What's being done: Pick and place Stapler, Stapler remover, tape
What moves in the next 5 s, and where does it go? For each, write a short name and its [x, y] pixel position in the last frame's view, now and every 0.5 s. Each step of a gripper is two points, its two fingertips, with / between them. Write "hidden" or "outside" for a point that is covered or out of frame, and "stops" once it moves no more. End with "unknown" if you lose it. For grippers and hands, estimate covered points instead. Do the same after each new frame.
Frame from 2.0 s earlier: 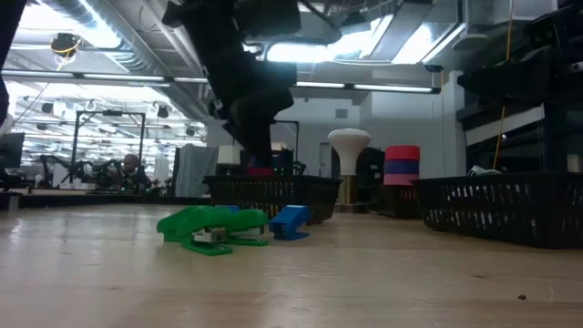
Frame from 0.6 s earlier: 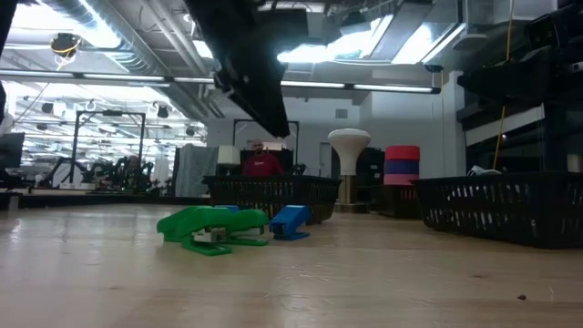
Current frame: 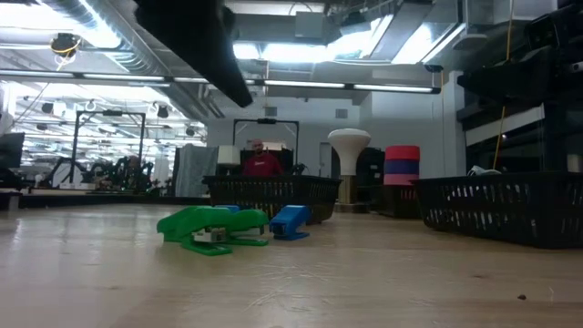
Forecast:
small blue stapler: [223, 220] [223, 220] [223, 220] [223, 220] [223, 220] [224, 220] [226, 220] [227, 220] [230, 219] [251, 160] [276, 89]
robot's left gripper: [248, 103]/[245, 100] [228, 94]/[222, 87] [227, 123]/[222, 122] [218, 182]/[211, 188] [229, 180]/[219, 189] [224, 194]/[201, 203] [238, 197]/[212, 205] [235, 232]/[207, 241] [234, 233]/[220, 237] [254, 173]/[244, 176] [277, 97]/[273, 98]

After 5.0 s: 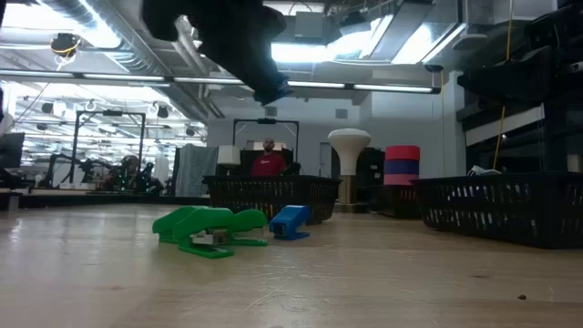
small blue stapler: [276, 89] [283, 105] [286, 123] [280, 142] [274, 162] hidden hidden hidden hidden hidden hidden
robot's left gripper: [277, 97]/[273, 98] [286, 113]/[287, 115] [284, 132]/[286, 133] [274, 147]/[277, 149] [274, 160]/[277, 162] [257, 172]/[261, 173] [266, 155]/[272, 156] [271, 85]/[271, 77] [234, 62]/[225, 51] [232, 157]/[224, 159] [204, 181]/[187, 183]

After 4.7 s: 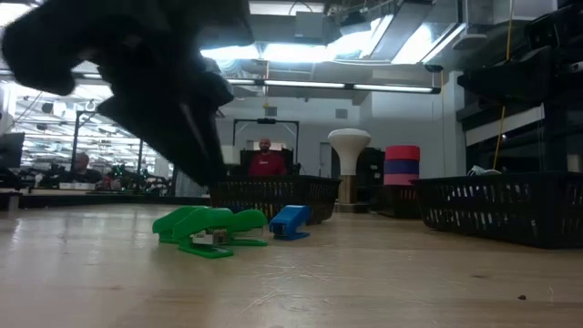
small green stapler: [181, 225] [181, 225] [181, 225] [183, 225] [174, 226] [189, 195] [226, 143] [252, 105] [261, 112] [265, 123] hidden
green stapler with metal magazine: [202, 232] [202, 232] [202, 232] [210, 232] [296, 220] hidden hidden hidden hidden hidden hidden
small green stapler: [240, 228] [240, 228] [240, 228] [249, 228] [267, 228] [275, 227] stops
small blue stapler: [290, 222] [290, 222] [290, 222] [290, 222] [292, 222] [296, 222] [301, 222] stops
robot's left gripper: [222, 177]/[211, 180] [197, 181]/[176, 182] [200, 179]/[166, 183] [194, 243]/[162, 263] [210, 241]/[191, 253] [226, 186]/[219, 189] [262, 133]/[260, 134] [274, 102]/[276, 102] [278, 109]/[281, 110] [279, 125]/[282, 125] [278, 133]/[284, 134]

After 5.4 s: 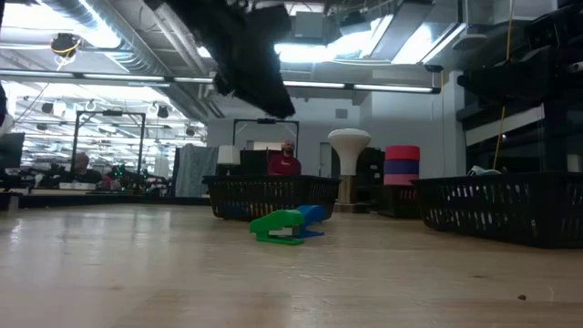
robot's left gripper: [284, 118]/[290, 115] [275, 77]/[278, 69] [265, 61]/[266, 54] [265, 61]/[266, 54] [261, 57]/[261, 48] [254, 62]/[253, 54] stops
robot's right gripper: [470, 65]/[458, 70] [469, 67]/[458, 68] outside/[489, 7] outside/[474, 18] outside outside outside stops

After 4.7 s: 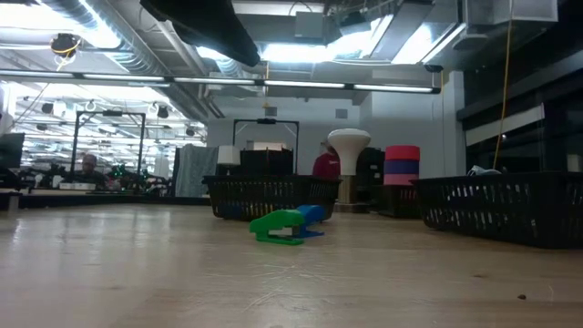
robot's left gripper: [255, 61]/[253, 55] [255, 62]/[252, 55] [248, 68]/[245, 63] [248, 72]/[244, 67] [251, 73]/[248, 68] [252, 76]/[250, 71] [252, 76]/[250, 70] [249, 76]/[247, 69] [235, 75]/[229, 64] [175, 91]/[166, 78] [163, 138]/[126, 117]
robot's right gripper: outside outside outside [520, 22]/[519, 23] [479, 36]/[479, 36] [472, 59]/[471, 59] stops

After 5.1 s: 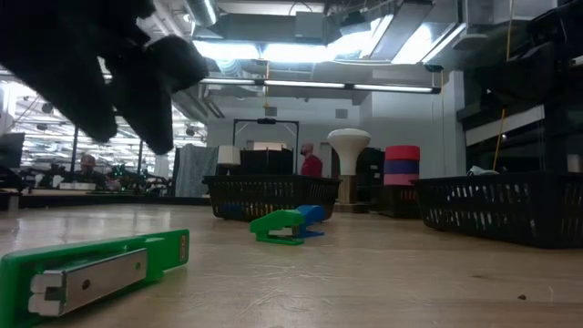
green stapler with metal magazine: [93, 275] [93, 275] [93, 275] [87, 275] [91, 275] [96, 275] [96, 275] [96, 275] [97, 275] [175, 220] [252, 115]
robot's left gripper: [168, 148]/[117, 136] [172, 208]/[189, 171] [171, 217]/[184, 191] [177, 266]/[187, 248] [167, 253]/[168, 252] [212, 160]/[212, 160] [140, 170]/[90, 171] [166, 204]/[79, 220] [173, 249]/[119, 265] [133, 261]/[130, 262] [212, 130]/[211, 130]

